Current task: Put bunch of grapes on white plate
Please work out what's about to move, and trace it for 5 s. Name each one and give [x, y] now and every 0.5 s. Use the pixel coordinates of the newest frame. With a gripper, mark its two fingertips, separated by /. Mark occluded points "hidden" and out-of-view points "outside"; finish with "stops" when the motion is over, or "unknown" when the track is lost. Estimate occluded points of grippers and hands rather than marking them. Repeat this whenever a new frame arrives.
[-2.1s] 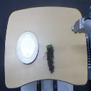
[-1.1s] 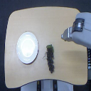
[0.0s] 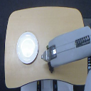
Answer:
bunch of dark grapes: [50, 58] [50, 58] [50, 58] [50, 58] [50, 58] [50, 59] [50, 59] [49, 57] [49, 54] [44, 51] [36, 50]
robot gripper: [46, 60]/[56, 58] [45, 58]/[55, 57] [45, 56]/[54, 55] [45, 55]/[54, 54] [46, 55]/[54, 54] [47, 54]/[53, 54] [48, 54]/[52, 54] [47, 53]/[51, 52] [47, 51]/[50, 51] [42, 49]/[45, 49] [33, 47]/[36, 46]

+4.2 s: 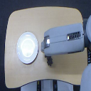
bunch of dark grapes: [48, 52] [41, 51] [33, 49] [30, 47] [27, 45] [26, 44] [27, 44] [27, 44] [27, 45] stops
robot gripper: [46, 50]/[50, 50] [38, 48]/[41, 48] [30, 46]/[33, 45] [27, 44]/[31, 43] [25, 42]/[28, 41] [24, 41]/[27, 41] [25, 40]/[29, 40] [24, 41]/[30, 41] [23, 41]/[31, 41] [19, 38]/[29, 39] [15, 35]/[26, 36]

